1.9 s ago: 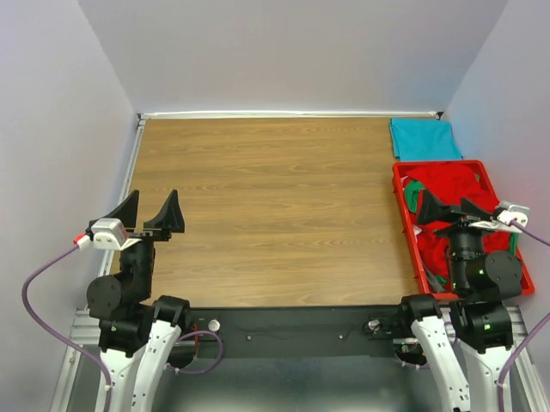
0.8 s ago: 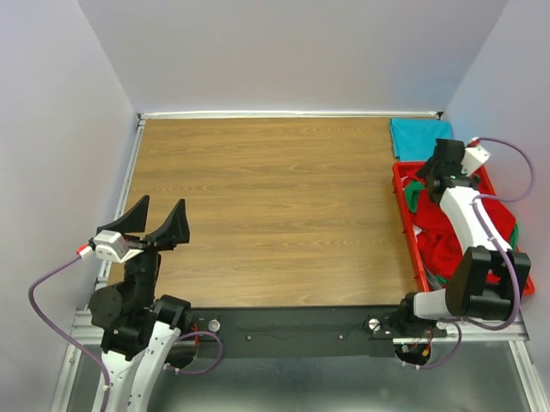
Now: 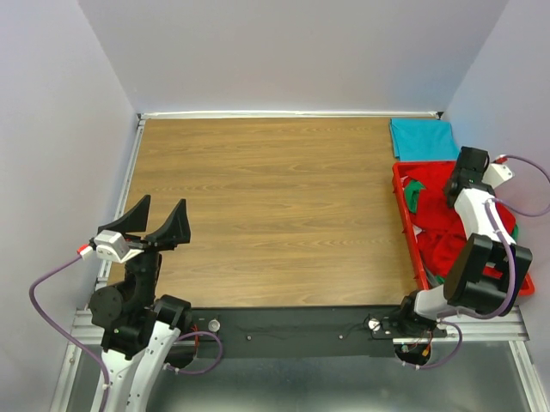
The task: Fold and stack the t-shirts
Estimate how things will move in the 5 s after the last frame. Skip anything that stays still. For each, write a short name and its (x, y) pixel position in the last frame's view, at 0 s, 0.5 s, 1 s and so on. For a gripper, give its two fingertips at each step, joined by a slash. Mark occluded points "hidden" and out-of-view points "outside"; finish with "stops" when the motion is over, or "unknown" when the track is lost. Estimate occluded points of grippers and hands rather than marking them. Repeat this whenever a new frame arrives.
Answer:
red t-shirt: (460, 219) (458, 212) (454, 174) (385, 148) (232, 144) (260, 167) (289, 190) (294, 194) (294, 194) (294, 190) (296, 180)
robot's left gripper: (149, 194)/(182, 197) (149, 194)/(182, 197) (148, 194)/(181, 197) (150, 193)/(183, 196) (152, 192)/(184, 195) (165, 187)/(196, 189) (196, 187)/(222, 184) (203, 195)/(227, 189) (203, 196)/(227, 190) (208, 200)/(232, 193) (227, 199)/(249, 192)
robot's right gripper: (456, 198)/(458, 201) (470, 167)/(470, 167) (474, 90)/(474, 90) (337, 65)/(337, 65) (284, 92)/(284, 92) (329, 177)/(342, 177) (285, 219)/(294, 213) (265, 228)/(274, 220) (267, 219)/(271, 215) (281, 184)/(281, 184) (344, 120)/(360, 120)

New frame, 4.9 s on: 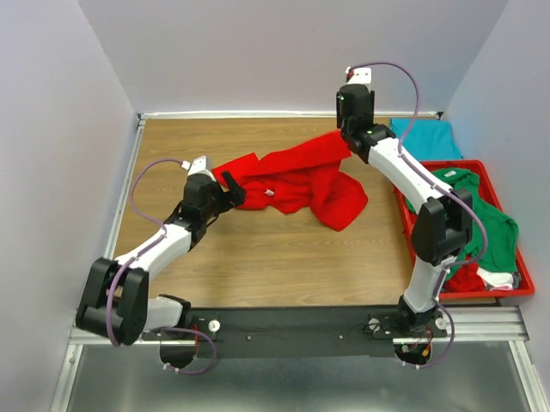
red t-shirt: (297, 179) (296, 181) (295, 183) (290, 186) (273, 192) (261, 195) stops
robot's left gripper: (222, 198)/(244, 190) (241, 199)/(259, 193) (240, 197)/(258, 190) (244, 192)/(244, 192) (194, 165)/(197, 164) (183, 167)/(207, 163) (201, 222)/(221, 212) (208, 224)/(222, 209) (216, 220)/(225, 208) (211, 198)/(211, 197) (199, 207)/(213, 193)
robot's right gripper: (345, 115)/(360, 114) (327, 181)/(341, 179) (317, 206)/(332, 205) (326, 206)/(326, 206) (360, 181)/(367, 182) (288, 195)/(297, 191) (295, 207)/(309, 202) (303, 207)/(319, 202) (306, 205)/(321, 200) (324, 198)/(338, 196) (328, 204)/(341, 202)

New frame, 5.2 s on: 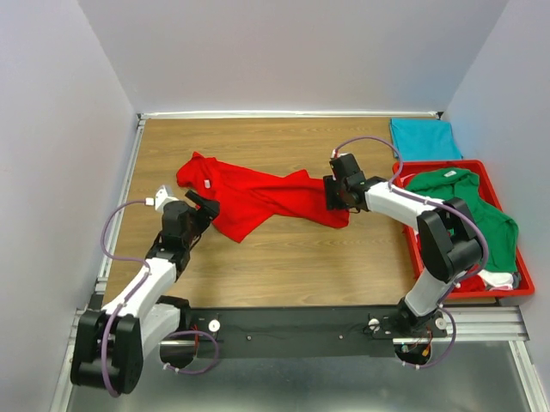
red t-shirt: (259, 195) (259, 195) (259, 195) (259, 195) (259, 194) (259, 194) (261, 185) (246, 141) (212, 106) (236, 186) (262, 238)
robot's left gripper: (201, 217)/(216, 202) (213, 222)/(228, 208) (219, 214)/(226, 207) (221, 207)/(221, 207) (218, 204)/(218, 204) (217, 206)/(217, 206) (200, 177)/(200, 177) (154, 115)/(154, 115) (32, 64)/(32, 64) (9, 89)/(9, 89) (183, 161)/(183, 161)
robot's right gripper: (328, 205)/(341, 203) (328, 205)/(341, 203) (329, 205)/(342, 203) (331, 204)/(343, 203) (322, 202)/(330, 201) (325, 203)/(328, 203) (362, 174)/(362, 174) (380, 132)/(380, 132) (434, 69)/(434, 69) (458, 77)/(458, 77) (366, 163)/(366, 163)

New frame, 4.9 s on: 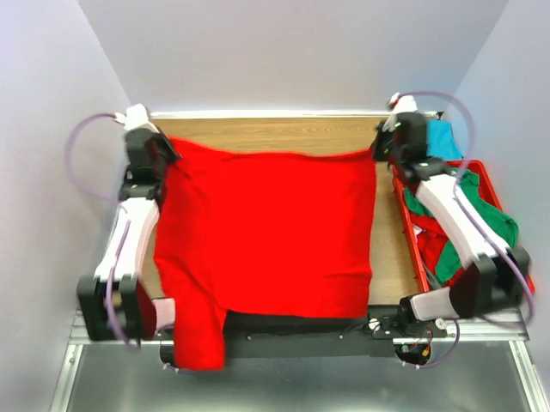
red t-shirt: (262, 238) (264, 239) (266, 221) stops
robot's left gripper: (170, 143)/(170, 143) (195, 155)/(195, 155) (192, 141)/(213, 131) (185, 156)/(195, 150) (183, 173)/(188, 170) (184, 179)/(185, 179) (175, 183)/(183, 179) (180, 153)/(195, 144) (183, 149)/(193, 143) (178, 149)/(189, 144) (185, 152)/(194, 149)
robot's right gripper: (373, 146)/(373, 146) (357, 167)/(357, 167) (357, 148)/(367, 149) (349, 166)/(354, 167) (346, 191)/(348, 191) (348, 192)/(349, 192) (355, 191)/(356, 192) (351, 167)/(355, 168) (349, 170)/(353, 171) stops

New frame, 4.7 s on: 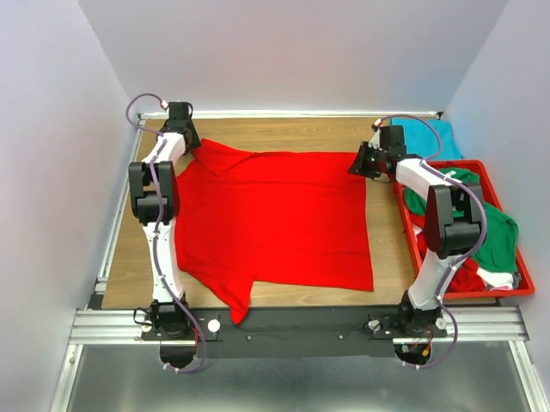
robot's left gripper: (183, 150)/(193, 146) (184, 151)/(193, 149) (193, 152)/(193, 152) (189, 155)/(189, 155) (185, 133)/(185, 133) (190, 130)/(190, 130) (190, 127)/(190, 127) (188, 120)/(188, 120) (184, 133)/(184, 133) (174, 146)/(174, 146) (175, 170)/(175, 170)
robot's right gripper: (348, 171)/(352, 172) (348, 171)/(352, 173) (348, 171)/(353, 173) (349, 170)/(353, 171) (352, 155)/(360, 157) (352, 154)/(361, 155) (355, 153)/(358, 153) (358, 153)/(358, 153) (364, 151)/(364, 151) (366, 164)/(366, 164) (365, 179)/(365, 179)

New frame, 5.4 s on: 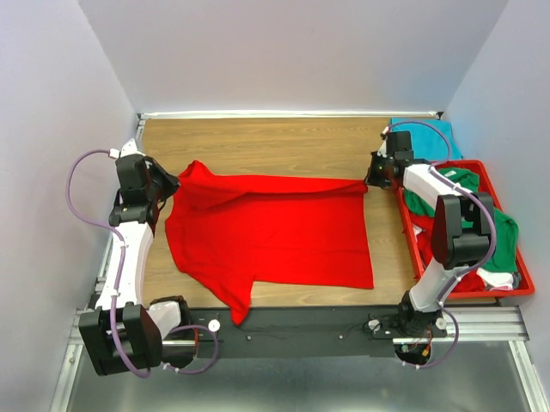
robot's left gripper: (176, 178)/(176, 178) (179, 185)/(179, 185) (184, 192)/(184, 192) (187, 191)/(187, 191) (192, 193)/(192, 193) (191, 193)/(191, 193) (191, 191)/(191, 191) (193, 211)/(193, 211) (187, 197)/(187, 197) (185, 190)/(185, 190) (188, 191)/(188, 191)
robot's right gripper: (365, 182)/(365, 182) (356, 189)/(366, 192) (293, 198)/(303, 195) (257, 219)/(265, 213) (271, 209)/(281, 204) (313, 199)/(324, 196) (331, 193)/(342, 193) (306, 205)/(316, 203) (269, 208)/(276, 204) (228, 223)/(233, 217) (212, 228)/(217, 221)

